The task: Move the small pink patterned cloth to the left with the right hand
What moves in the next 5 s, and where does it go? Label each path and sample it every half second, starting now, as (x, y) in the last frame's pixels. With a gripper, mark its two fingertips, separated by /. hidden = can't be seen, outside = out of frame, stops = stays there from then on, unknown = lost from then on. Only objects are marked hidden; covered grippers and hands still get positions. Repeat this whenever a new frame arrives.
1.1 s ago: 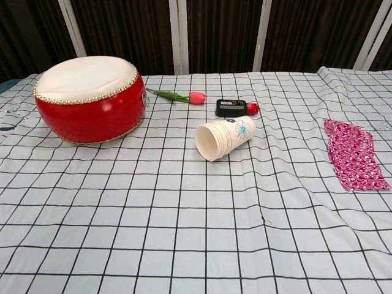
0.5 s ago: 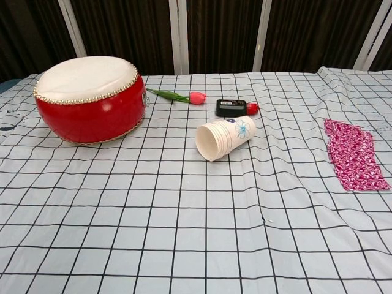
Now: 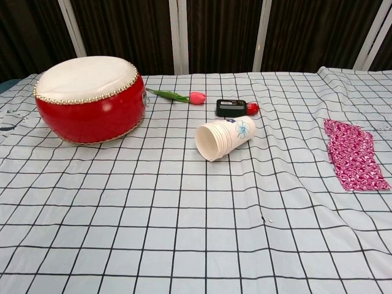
small pink patterned cloth: (363, 178) (363, 178) (363, 178) (363, 178) (363, 178) (364, 183) (371, 199) (376, 213) (377, 220) stops
orange-tipped robot gripper: outside outside outside (373, 165)/(374, 163) (357, 173)/(357, 171) (356, 182)/(356, 180) (363, 197)/(363, 195) (365, 194)/(365, 192) (361, 175)/(362, 173) (361, 165)/(361, 163) (351, 172)/(352, 170)

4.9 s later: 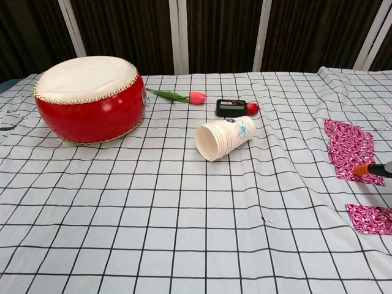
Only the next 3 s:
small pink patterned cloth: (359, 172) (349, 173) (331, 176) (314, 178) (298, 182) (292, 180) (292, 180)
orange-tipped robot gripper: (353, 172)/(353, 170) (343, 174)/(344, 172) (325, 177)/(325, 176) (307, 180)/(308, 178) (292, 181)/(292, 179) (296, 164)/(297, 162) (340, 122)/(340, 120)

